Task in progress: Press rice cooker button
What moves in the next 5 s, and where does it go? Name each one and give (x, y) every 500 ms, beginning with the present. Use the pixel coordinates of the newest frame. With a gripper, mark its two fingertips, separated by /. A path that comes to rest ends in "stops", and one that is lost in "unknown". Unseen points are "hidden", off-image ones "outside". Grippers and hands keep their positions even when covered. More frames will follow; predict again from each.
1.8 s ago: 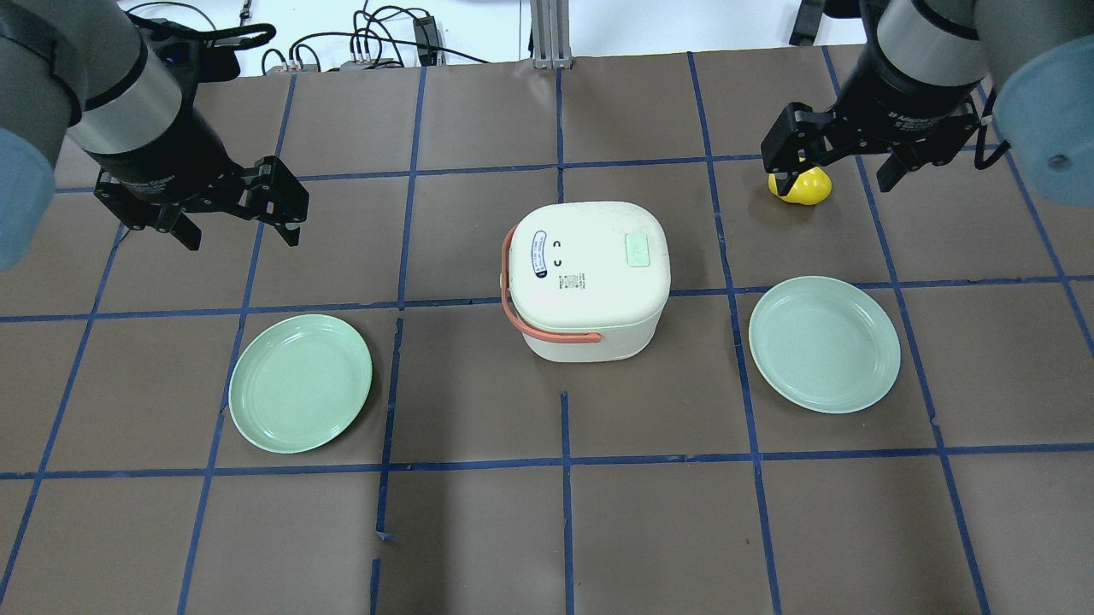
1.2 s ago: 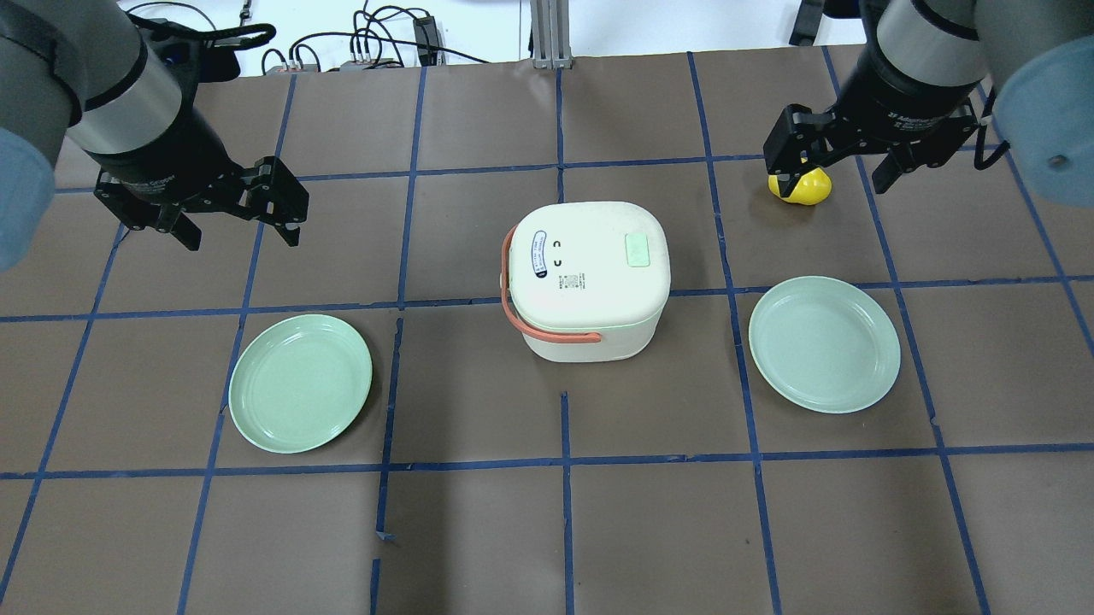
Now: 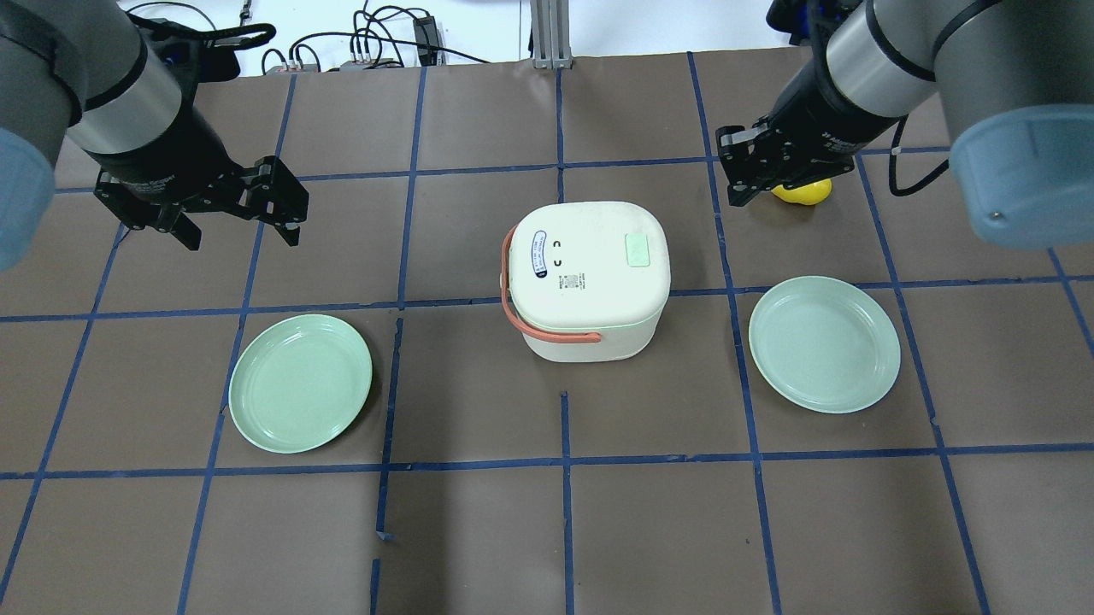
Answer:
robot's right gripper: (732, 198)/(733, 198) (688, 212)/(688, 212) (656, 213)/(656, 213) (630, 215)/(630, 215) (631, 217)/(632, 217) (632, 225)/(633, 225) (633, 227)/(634, 227) (633, 227)/(634, 227) (639, 232)/(640, 232) stops

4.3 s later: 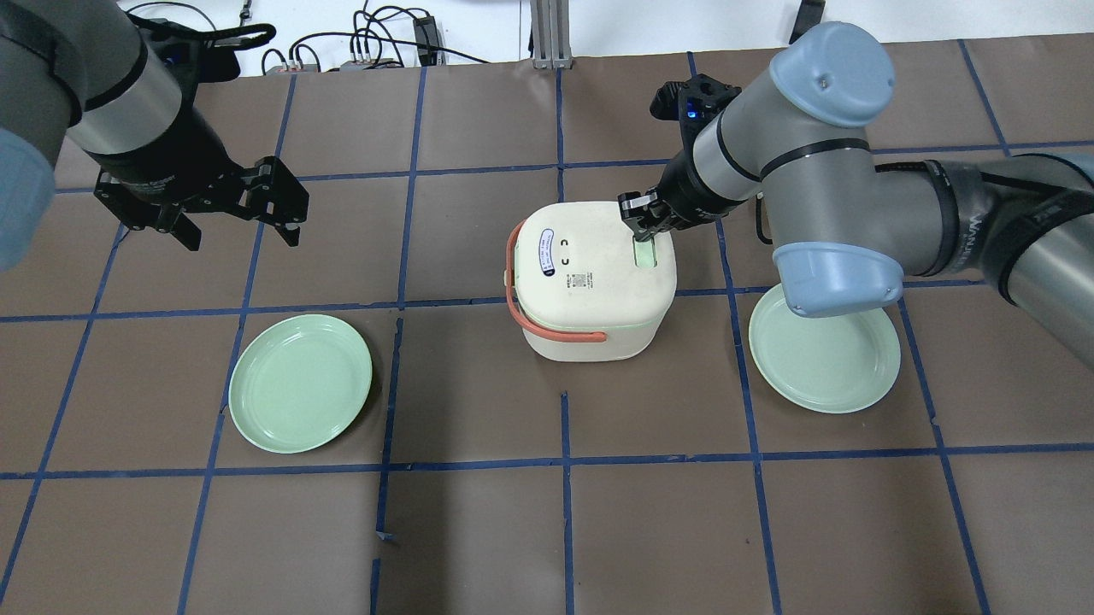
robot's right gripper: (640, 233)/(641, 233) (637, 233)/(641, 233) (627, 226)/(656, 226) (645, 198)/(722, 199) (706, 144)/(794, 137) (735, 134)/(826, 127) (782, 180)/(876, 181) (789, 182)/(882, 184) (779, 185)/(870, 188) (761, 164)/(849, 167) (741, 165)/(828, 165)

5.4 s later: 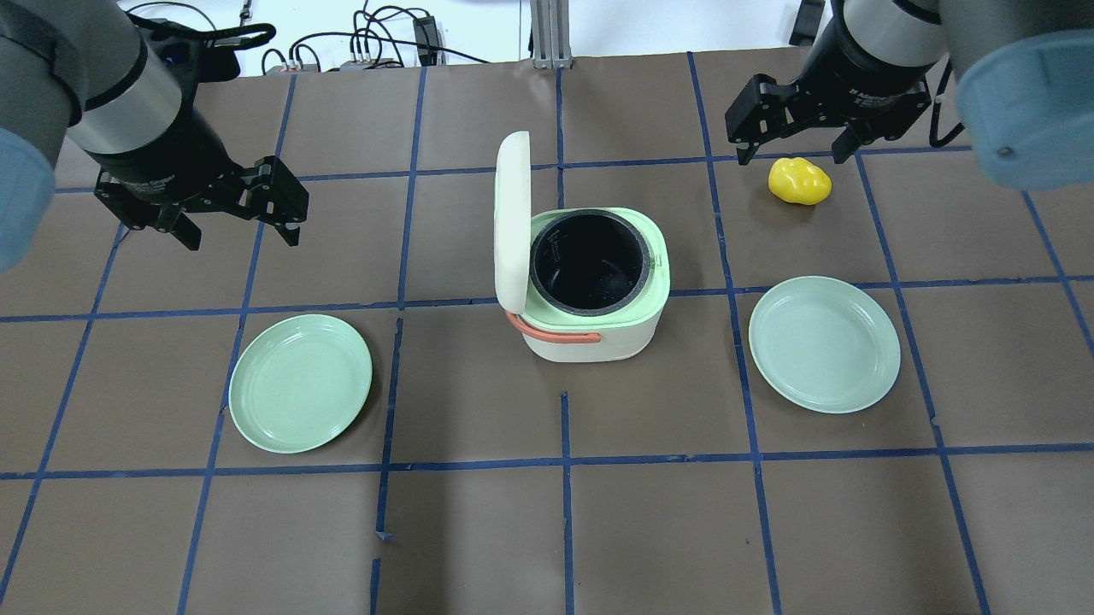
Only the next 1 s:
robot's right gripper: (746, 156)/(834, 155) (769, 154)/(860, 150) (759, 157)/(849, 154)

